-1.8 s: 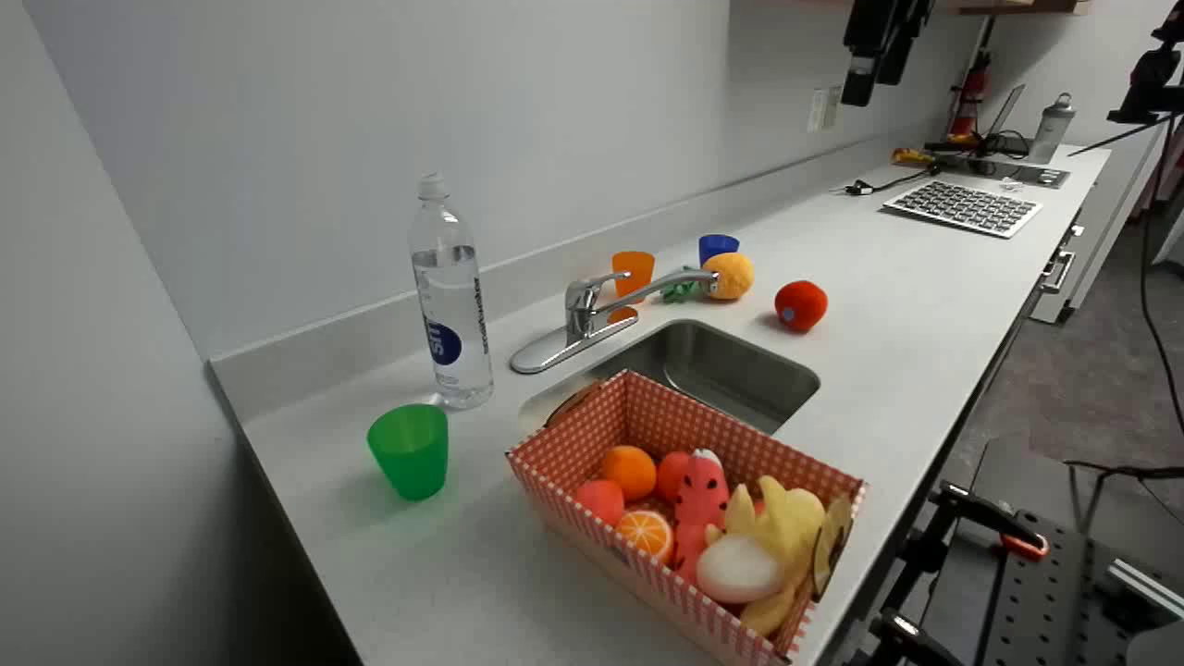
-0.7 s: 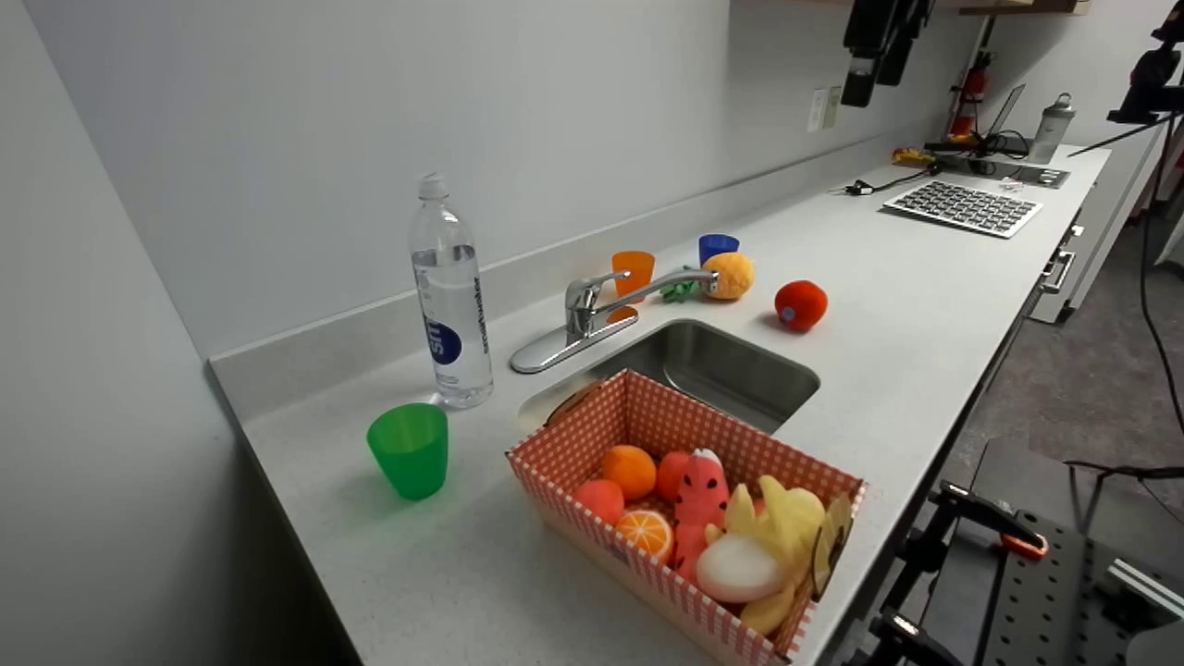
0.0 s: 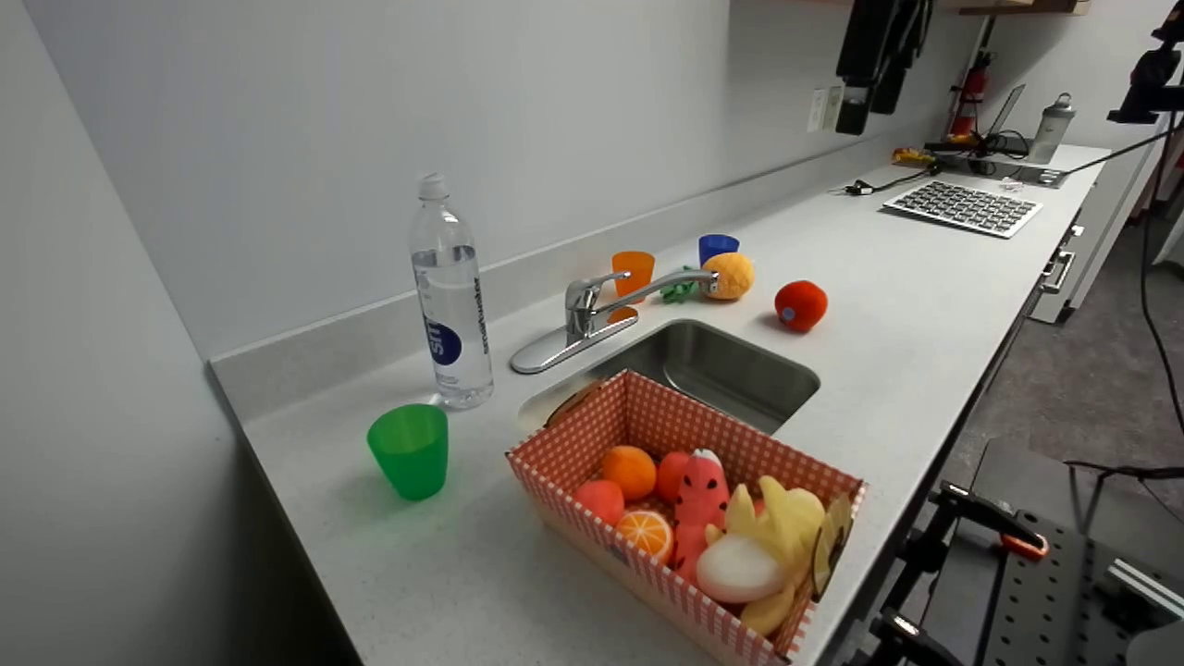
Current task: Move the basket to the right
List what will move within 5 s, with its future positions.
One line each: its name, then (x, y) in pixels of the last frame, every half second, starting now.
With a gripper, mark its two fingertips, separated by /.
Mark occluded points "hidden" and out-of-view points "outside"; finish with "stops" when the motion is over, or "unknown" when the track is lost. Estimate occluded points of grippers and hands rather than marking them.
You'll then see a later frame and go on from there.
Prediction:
gripper: (882, 111)/(852, 131) (837, 195)/(806, 213) (821, 234)/(791, 255) (821, 234)/(791, 255) (823, 237)/(793, 260) (825, 242)/(798, 265) (817, 319)/(792, 351) (812, 355)/(787, 390) (812, 356)/(788, 392) (769, 403)/(744, 442) (724, 470)/(708, 507)

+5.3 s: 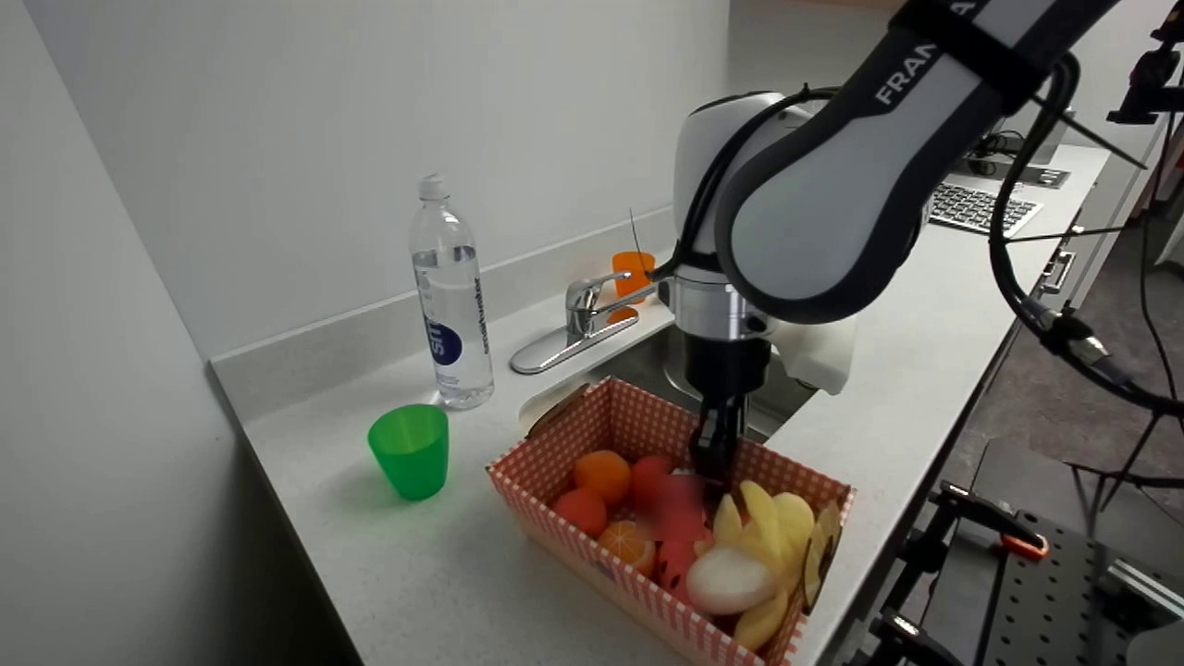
red checkered basket of toy food: (668, 525) (694, 501) (726, 447) (759, 413) (798, 394) (838, 378) (879, 363) (882, 361) (875, 361) (863, 363) (855, 364)
gripper: (725, 479)/(717, 496) (737, 464)/(734, 469) (770, 429)/(766, 432) (802, 403)/(798, 406) (839, 389)/(835, 392) (890, 378)/(885, 380) (921, 373)/(915, 374) (932, 371)/(916, 374) (942, 365)/(896, 375) (930, 361)/(879, 378) (925, 337)/(876, 357)

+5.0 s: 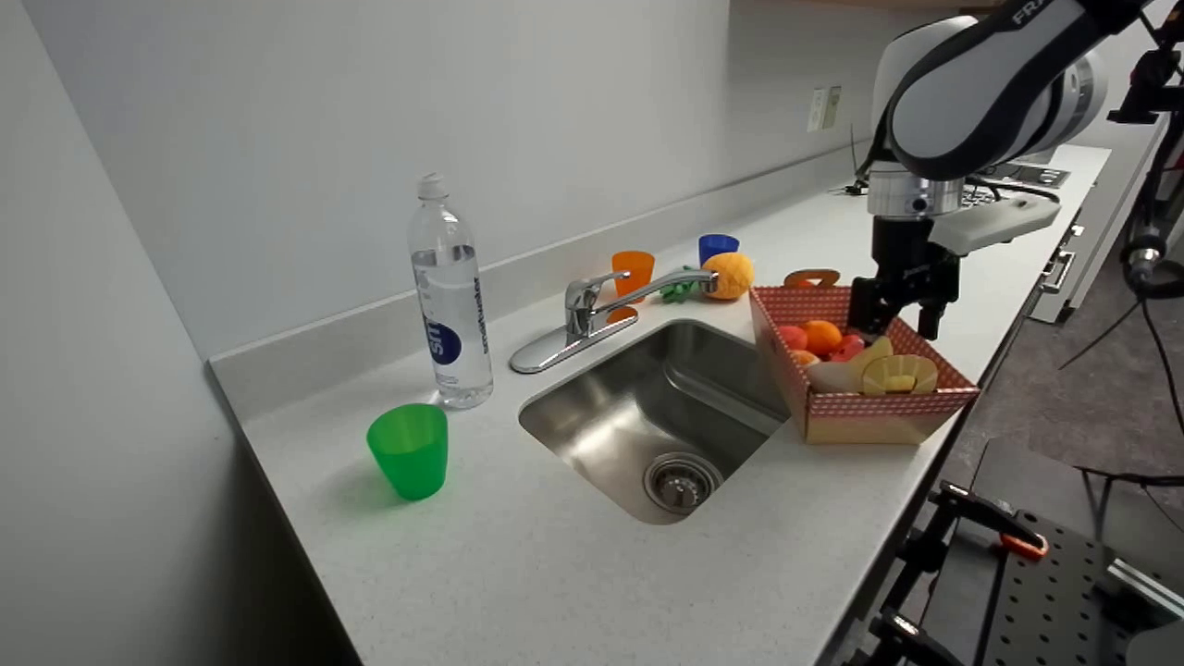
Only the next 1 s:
gripper: (925, 337)/(876, 357) (911, 318)/(864, 340) (845, 312)/(808, 338)

